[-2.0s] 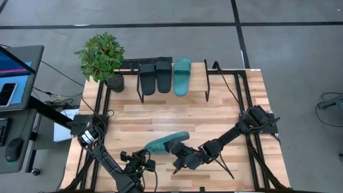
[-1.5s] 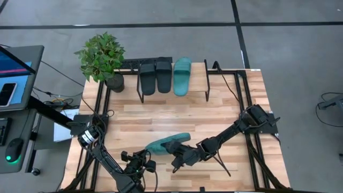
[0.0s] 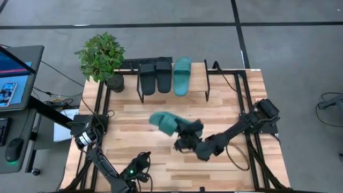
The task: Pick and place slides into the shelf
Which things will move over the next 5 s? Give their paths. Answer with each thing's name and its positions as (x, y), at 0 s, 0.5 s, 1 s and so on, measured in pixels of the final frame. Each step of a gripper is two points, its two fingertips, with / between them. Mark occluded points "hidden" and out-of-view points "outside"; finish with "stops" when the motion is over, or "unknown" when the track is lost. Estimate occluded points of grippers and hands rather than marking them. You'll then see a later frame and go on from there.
teal slide sandal: (174, 124) (192, 83) (203, 61) (203, 60) (209, 54) (206, 55) (203, 56) (201, 63) (200, 68) (199, 70) (198, 72)
robot's left gripper: (150, 152)/(149, 152) (153, 144)/(153, 144) (153, 133)/(153, 134) (150, 133)/(150, 134) (154, 131)/(154, 132) (156, 125)/(156, 126) stops
robot's right gripper: (176, 119)/(176, 119) (202, 72)/(202, 72) (214, 55)/(214, 55) (211, 54)/(212, 54) (218, 48)/(218, 48) (211, 49)/(211, 49) (212, 49)/(212, 49) (209, 56)/(209, 56) (211, 61)/(211, 61) (206, 64)/(206, 64) (205, 66)/(205, 66)

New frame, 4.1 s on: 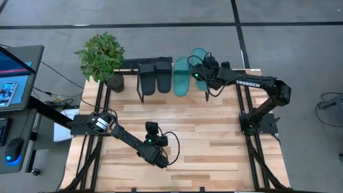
robot's right gripper: (209, 62)/(209, 62) (206, 65)/(206, 65) (205, 66)/(205, 66) (204, 68)/(206, 68) (203, 69)/(207, 68) (203, 72)/(206, 70) (202, 74)/(207, 71) (202, 77)/(207, 73) (203, 72)/(205, 70) (205, 51)/(205, 51) (196, 50)/(196, 50)

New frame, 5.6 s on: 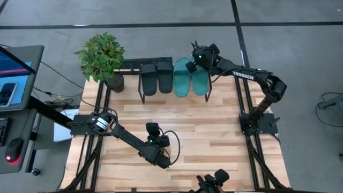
robot's left gripper: (157, 127)/(158, 128) (157, 127)/(158, 128) (158, 128)/(159, 129) (159, 128)/(159, 129) (159, 128)/(159, 129) (159, 128)/(159, 129) (159, 128)/(159, 129) (160, 128)/(160, 130) (161, 126)/(161, 127) (157, 127)/(158, 129) (138, 129)/(139, 131)
robot's right gripper: (197, 55)/(197, 55) (193, 49)/(193, 49) (218, 45)/(218, 45) (224, 50)/(224, 50) (221, 51)/(221, 51) (221, 46)/(221, 46) (204, 50)/(204, 50) (210, 59)/(210, 59) (207, 50)/(207, 50) (189, 67)/(189, 67) (191, 90)/(191, 90)

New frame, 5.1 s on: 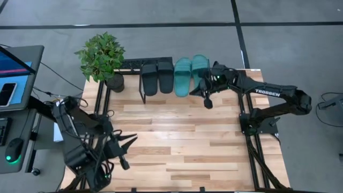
robot's left gripper: (138, 133)/(139, 134) (137, 127)/(138, 128) (151, 159)/(150, 161) (151, 155)/(150, 157) (128, 127)/(127, 129) (129, 130)/(129, 131) (134, 125)/(133, 127) stops
robot's right gripper: (190, 93)/(190, 93) (195, 101)/(195, 101) (225, 104)/(225, 104) (222, 112)/(222, 112) (219, 119)/(219, 119) stops

